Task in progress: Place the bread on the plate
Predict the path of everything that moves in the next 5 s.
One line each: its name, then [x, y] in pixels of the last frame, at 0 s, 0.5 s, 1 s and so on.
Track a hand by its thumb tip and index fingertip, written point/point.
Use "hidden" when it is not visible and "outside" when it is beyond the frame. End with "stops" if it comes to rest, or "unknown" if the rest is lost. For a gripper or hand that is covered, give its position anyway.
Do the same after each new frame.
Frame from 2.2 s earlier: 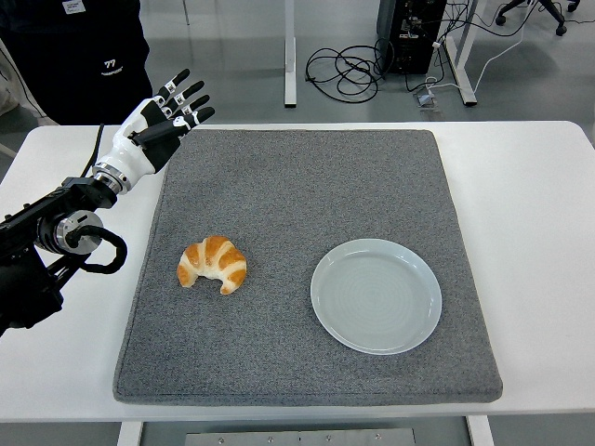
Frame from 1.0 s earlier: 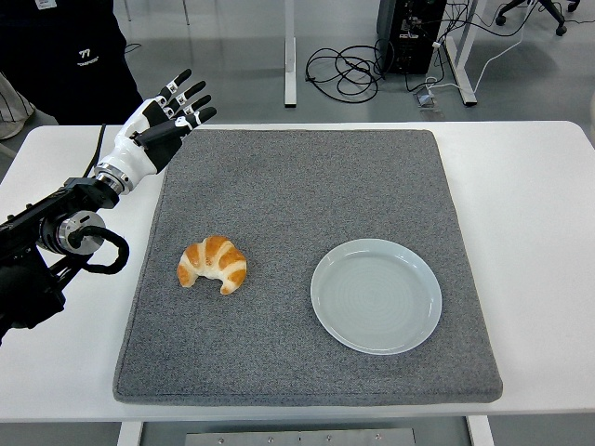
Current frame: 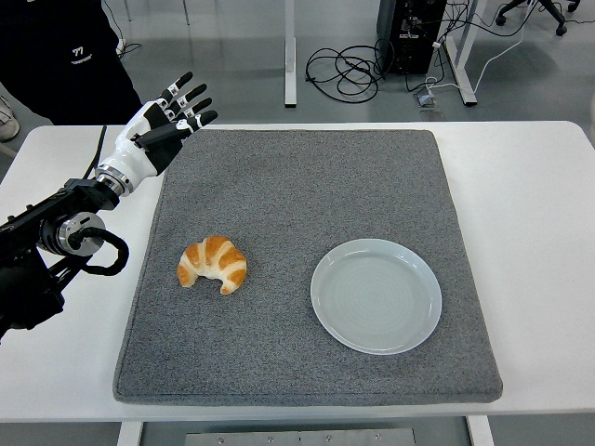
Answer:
white and black robot hand: [217, 114]/[192, 74] [208, 110]/[184, 66] [206, 141]/[202, 71] [205, 178]/[226, 88] [190, 205]/[226, 114] [187, 255]/[233, 176] [191, 282]/[230, 203] [197, 281]/[231, 204] [207, 280]/[238, 203] [217, 278]/[245, 207] [229, 277]/[254, 217]

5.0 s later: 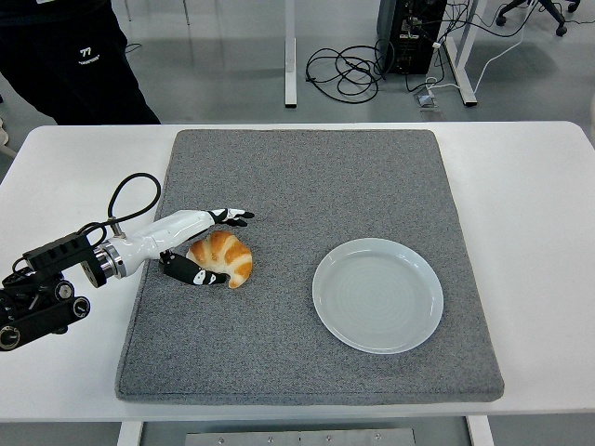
croissant: [219, 257] [213, 232] [210, 218] [235, 196] [291, 164] [364, 182] [401, 227] [396, 261] [381, 278] [366, 286] [366, 282]
white and black robot hand: [229, 278]/[254, 216] [223, 251]/[243, 214] [219, 237]/[238, 204] [243, 216]/[264, 184] [298, 186]/[324, 153] [365, 204]/[398, 177] [399, 247]/[436, 226] [395, 278]/[431, 258] [381, 293]/[415, 274] [366, 301]/[399, 281] [368, 296]/[399, 273]

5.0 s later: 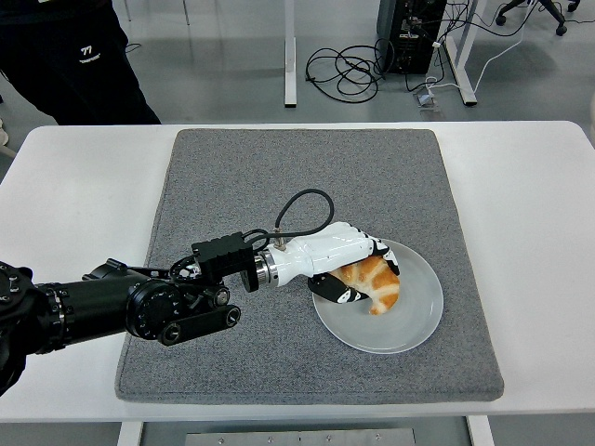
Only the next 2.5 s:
white and black robot hand: [368, 296]/[399, 273] [371, 296]/[412, 254] [374, 303]/[426, 235] [354, 232]/[383, 150] [298, 138]/[283, 54] [250, 82]/[218, 15]

